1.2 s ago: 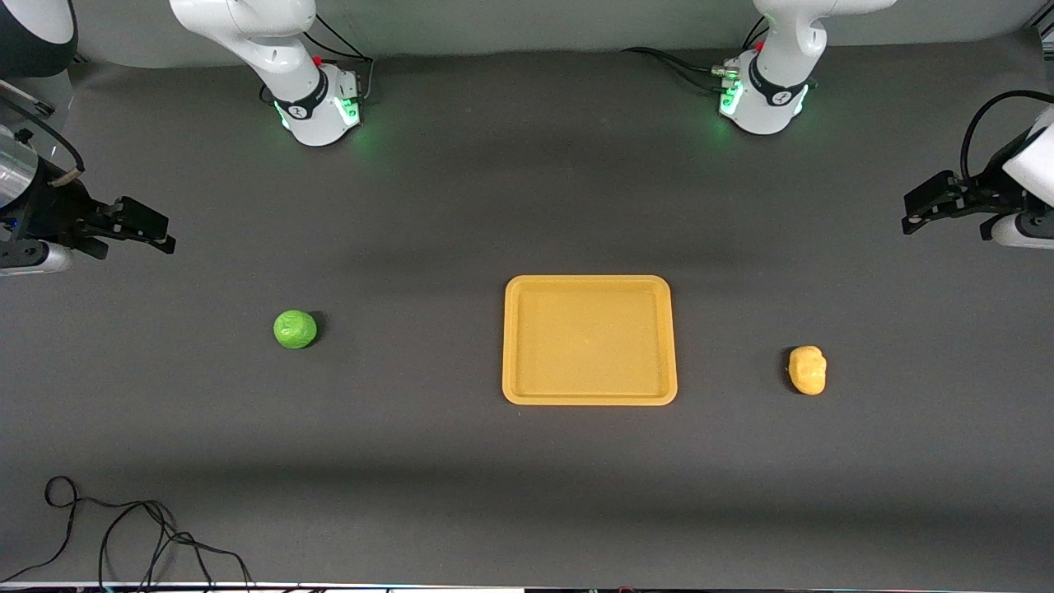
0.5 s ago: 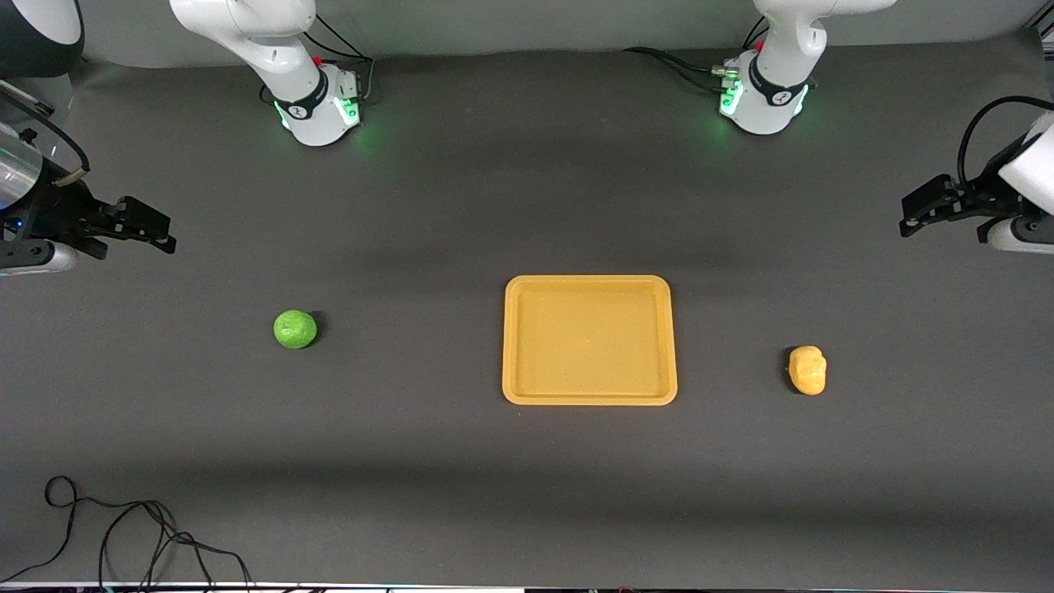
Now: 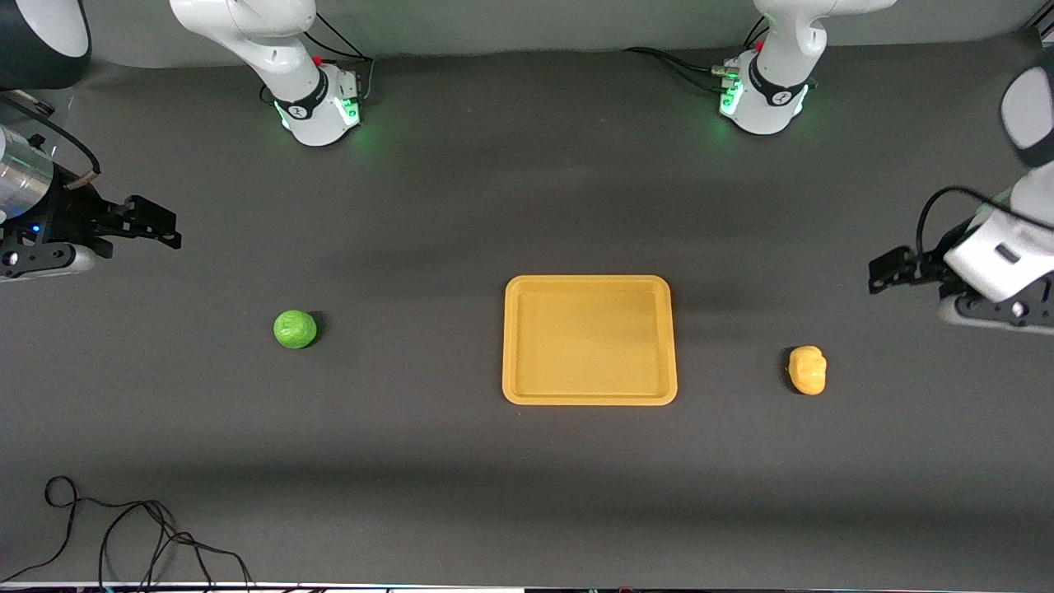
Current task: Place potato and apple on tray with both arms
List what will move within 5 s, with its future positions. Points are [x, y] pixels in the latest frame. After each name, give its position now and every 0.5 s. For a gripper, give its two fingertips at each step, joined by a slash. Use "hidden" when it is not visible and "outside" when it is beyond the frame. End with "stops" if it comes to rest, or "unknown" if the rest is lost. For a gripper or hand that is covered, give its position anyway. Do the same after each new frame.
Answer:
green apple: [295, 329] [295, 329] [295, 329] [295, 329] [295, 329] [291, 331] [288, 332] [329, 330] [441, 325] [509, 327] [545, 335]
yellow potato: [807, 369] [807, 369] [807, 369] [806, 369] [802, 366] [789, 341] hidden hidden [644, 331] stops
robot's left gripper: [873, 289]/[938, 296] [811, 351]/[862, 355] [781, 371]/[827, 376] [783, 371]/[827, 377] [791, 373]/[818, 376] [731, 330]/[762, 328] [641, 331]/[670, 327] [630, 338]/[659, 335] [650, 328]/[701, 324] [764, 272]/[827, 268] [875, 267]/[939, 263]
robot's right gripper: [113, 251]/[176, 243] [153, 277]/[210, 269] [219, 312]/[267, 305] [258, 320]/[302, 315] [269, 324]/[314, 322] [268, 329]/[305, 329] [260, 329]/[295, 333] [288, 327]/[325, 329] [398, 315]/[435, 320] [520, 327]/[552, 338] [546, 331]/[577, 341]

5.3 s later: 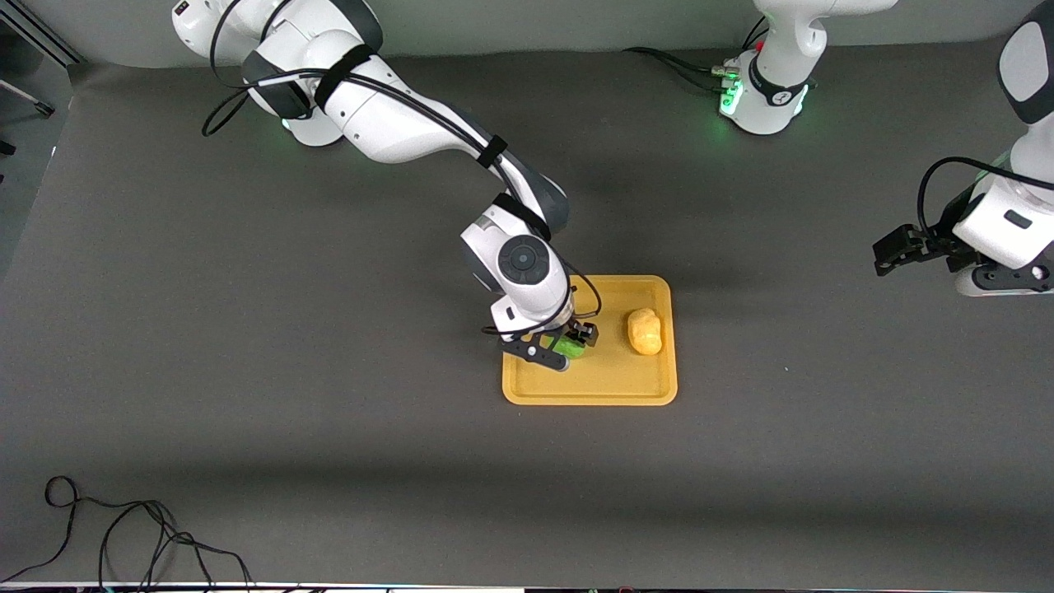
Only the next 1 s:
robot's right gripper: [546, 332]/[581, 344] [483, 326]/[531, 336] [286, 318]/[339, 323]

